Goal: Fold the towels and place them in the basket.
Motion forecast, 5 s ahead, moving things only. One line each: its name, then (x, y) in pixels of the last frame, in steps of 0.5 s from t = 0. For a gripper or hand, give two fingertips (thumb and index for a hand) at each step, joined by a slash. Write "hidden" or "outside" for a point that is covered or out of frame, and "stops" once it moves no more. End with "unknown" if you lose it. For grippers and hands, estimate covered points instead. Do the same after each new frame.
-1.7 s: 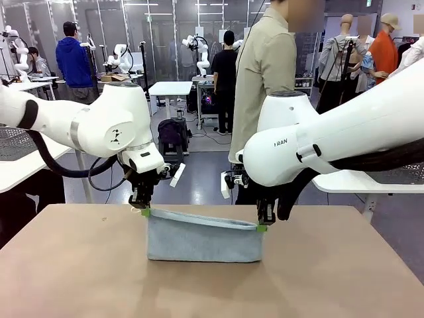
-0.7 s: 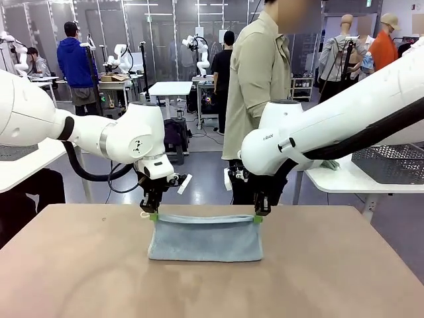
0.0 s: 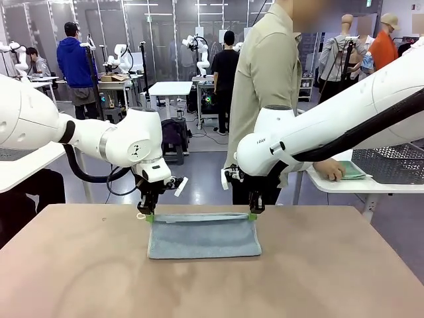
hand on the left: (344, 171)/(341, 179) (326, 173)/(323, 179) (313, 177)/(310, 182) (304, 181)/(299, 187) (294, 185)/(289, 192) (295, 181)/(290, 188) (295, 176)/(291, 183) (292, 167)/(288, 174) (289, 157)/(284, 165) (285, 147)/(280, 155) (292, 126)/(290, 132)
hand on the right: outside outside outside outside outside outside outside outside outside (299, 119)/(305, 114) (300, 109)/(305, 107)
robot's left gripper: (149, 220)/(150, 218) (148, 217)/(155, 206) (146, 207)/(155, 189) (138, 203)/(147, 184) (109, 191)/(120, 170) (95, 188)/(104, 166) (82, 191)/(93, 169) (71, 190)/(84, 170) stops
robot's right gripper: (252, 217)/(252, 219) (251, 207)/(253, 219) (250, 196)/(252, 213) (252, 194)/(248, 211) (273, 190)/(255, 198) (296, 215)/(271, 209) (299, 216)/(274, 203) (298, 216)/(273, 203) (298, 216)/(273, 203) (293, 219)/(268, 207) (271, 232)/(247, 221)

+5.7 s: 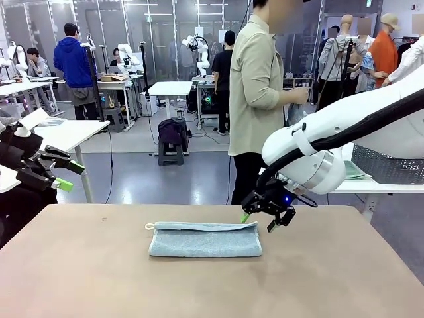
blue-gray towel: (299, 119) (302, 123) (303, 126) (316, 120) (333, 109) hidden hidden hidden (309, 136) (311, 137) hidden
hand on the left: (307, 91)/(308, 96) (313, 98)/(314, 104) (318, 105)/(317, 112) (331, 98)/(331, 105) (343, 94)/(347, 98) (324, 124)/(328, 130) (315, 136)/(318, 143) (316, 136)/(318, 144) (330, 129)/(334, 137) (335, 130)/(339, 137) outside
hand on the right: (301, 93)/(306, 94) (304, 92)/(307, 96) (304, 95)/(308, 99) (312, 91)/(316, 95) (325, 78)/(328, 81) outside outside outside outside outside outside
robot's right gripper: (268, 232)/(243, 221) (269, 236)/(244, 226) (269, 242)/(243, 233) (264, 241)/(242, 234) (260, 242)/(242, 236) (257, 241)/(243, 236) (257, 242)/(245, 238) (253, 241)/(252, 240) (252, 241)/(251, 241) (252, 241)/(251, 241) (259, 238)/(259, 237)

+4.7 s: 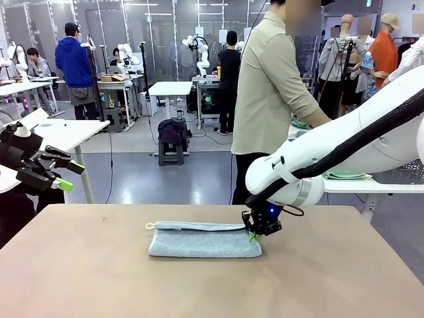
light blue towel: (205, 240) (217, 239) (218, 238) (211, 237) (198, 237) (193, 237) (193, 239) stops
blue-gray towel: (311, 137) hidden hidden hidden (329, 147) hidden hidden hidden hidden (317, 138) (317, 138)
hand on the left: (337, 131)/(340, 138) outside outside outside outside outside outside outside outside outside (318, 143)/(327, 143)
robot's right gripper: (253, 241)/(252, 241) (266, 236)/(265, 236) (266, 224)/(265, 224) (244, 209)/(243, 209) (204, 210)/(203, 210) (182, 216)/(181, 216) (181, 221)/(180, 221) (186, 224)/(174, 222) (180, 216)/(168, 214) (205, 203)/(190, 201) (232, 209)/(215, 205)

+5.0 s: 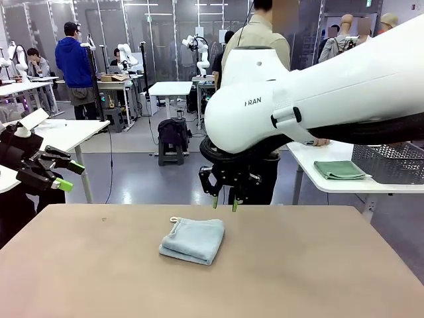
blue-gray towel: (317, 138) (317, 138) (320, 140) (326, 142) hidden hidden hidden hidden hidden hidden hidden
hand on the left: (318, 143)/(327, 143) (313, 142)/(321, 142) outside outside outside outside outside outside (275, 166)/(270, 174) (282, 156)/(279, 165) outside
robot's right gripper: (232, 209)/(215, 205) (232, 209)/(214, 206) (232, 209)/(215, 206) (232, 209)/(215, 206) (219, 216)/(203, 210) (218, 234)/(205, 226) (224, 242)/(211, 234) (227, 246)/(214, 239) (225, 245)/(213, 237) (224, 246)/(212, 239) (219, 244)/(210, 238)

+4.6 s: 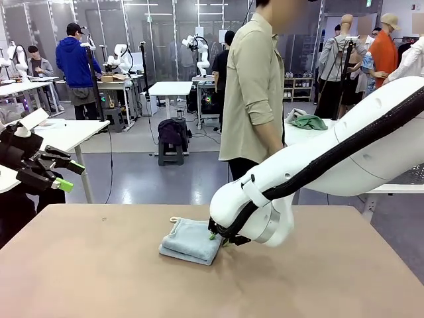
light blue towel: (193, 240) (193, 240) (192, 241) (192, 242) (198, 242) (198, 243) (199, 243) (199, 244) (199, 244) (199, 244) (216, 239)
light gray towel: (297, 117) (297, 117) (297, 117) (297, 117) (297, 116) (297, 111) (300, 102) (296, 114) (283, 120) (275, 123) (266, 132)
hand on the left: (284, 154)/(281, 163) outside outside outside (283, 148)/(279, 157) (282, 144)/(277, 154) (290, 133)/(287, 142) (297, 112)/(297, 120) (288, 109)/(289, 116) (280, 114)/(280, 120) (269, 119)/(268, 126)
hand on the right: outside outside outside outside (288, 110)/(293, 109) (292, 103)/(297, 103) (296, 85)/(300, 87) (293, 94)/(298, 96) (284, 100)/(290, 103) (279, 103)/(285, 108) (271, 109)/(271, 116)
robot's right gripper: (223, 245)/(211, 238) (218, 244)/(212, 240) (216, 244)/(214, 242) (215, 244)/(213, 242) (222, 238)/(219, 236) (224, 239)/(217, 235) (227, 243)/(219, 239) (224, 248)/(220, 246) (223, 246)/(221, 246) (222, 246)/(221, 246) (236, 239)/(235, 239)

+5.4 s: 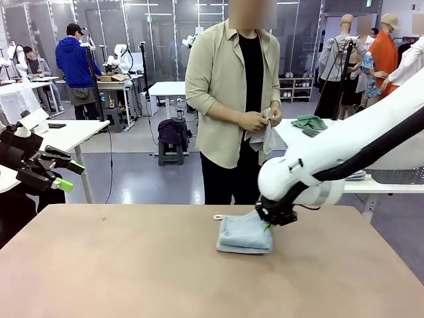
light blue towel: (245, 234) (289, 230) (308, 229) (326, 227) (334, 226) stops
light gray towel: (262, 134) (255, 137) (239, 138) (223, 139) (206, 141) (207, 144) (214, 150) (220, 153) (223, 155) (222, 158) (217, 162)
hand on the left: (266, 120)/(264, 126) (252, 121)/(251, 128) (234, 122)/(234, 129) (216, 122)/(216, 130) (196, 125)/(197, 132) (196, 126)/(197, 134) (204, 129)/(204, 136) (210, 131)/(210, 137) (212, 132)/(211, 139) (208, 135)/(207, 141) (198, 137)/(200, 143)
hand on the right: (270, 113)/(268, 119) (257, 115)/(255, 122) (238, 117)/(237, 123) (219, 119)/(219, 125) (200, 121)/(200, 127) (199, 124)/(200, 130) (206, 129)/(208, 135) (213, 132)/(215, 138) (217, 134)/(220, 139) (224, 136)/(226, 142) (237, 138)/(235, 145)
robot's right gripper: (269, 230)/(267, 229) (324, 225)/(323, 224) (351, 218)/(350, 218) (364, 216)/(350, 214) (371, 210)/(355, 208) (374, 192)/(359, 191) (369, 185)/(356, 185) (365, 184)/(358, 184) stops

